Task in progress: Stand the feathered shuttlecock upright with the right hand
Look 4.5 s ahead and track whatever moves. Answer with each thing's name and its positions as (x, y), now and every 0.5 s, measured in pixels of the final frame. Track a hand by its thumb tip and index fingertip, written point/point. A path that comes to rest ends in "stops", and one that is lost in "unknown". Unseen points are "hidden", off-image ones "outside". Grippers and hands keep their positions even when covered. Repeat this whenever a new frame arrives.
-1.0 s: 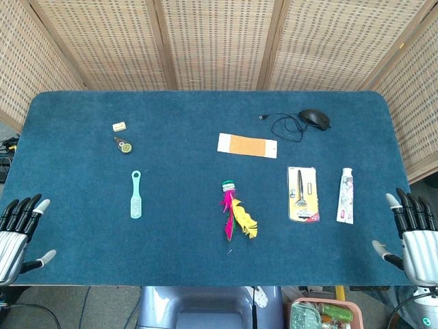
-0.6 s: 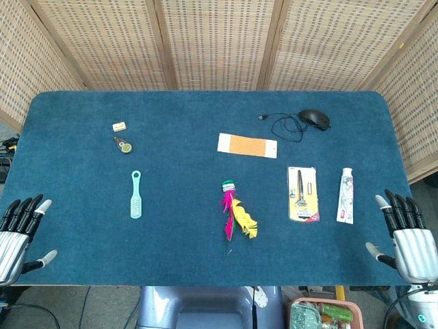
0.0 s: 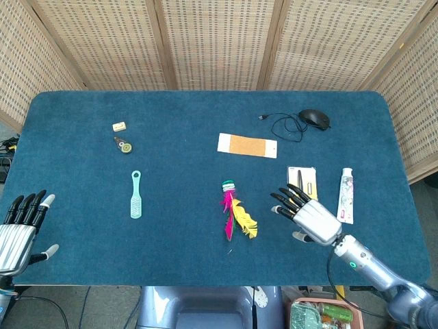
colorful feathered shuttlecock: (236, 211) (236, 211) (236, 211) (235, 211) (234, 212) (232, 222) (237, 213) (244, 206) (258, 197) (259, 197)
left robot hand: (58, 245)/(54, 195) (57, 241)/(51, 191) (57, 241)/(51, 191) (55, 241)/(49, 191) (55, 242)/(49, 192) (55, 244)/(50, 193) (55, 245)/(51, 195) (57, 247)/(53, 195) (55, 247)/(50, 196) (49, 245)/(40, 194)
right robot hand: (294, 234)/(272, 209) (268, 235)/(245, 219) (252, 232)/(235, 223) (249, 230)/(234, 221) (245, 227)/(234, 219) (235, 223)/(229, 217) (242, 212)/(237, 207) (245, 206)/(238, 194) (269, 196)/(260, 158) (311, 195)/(310, 147)

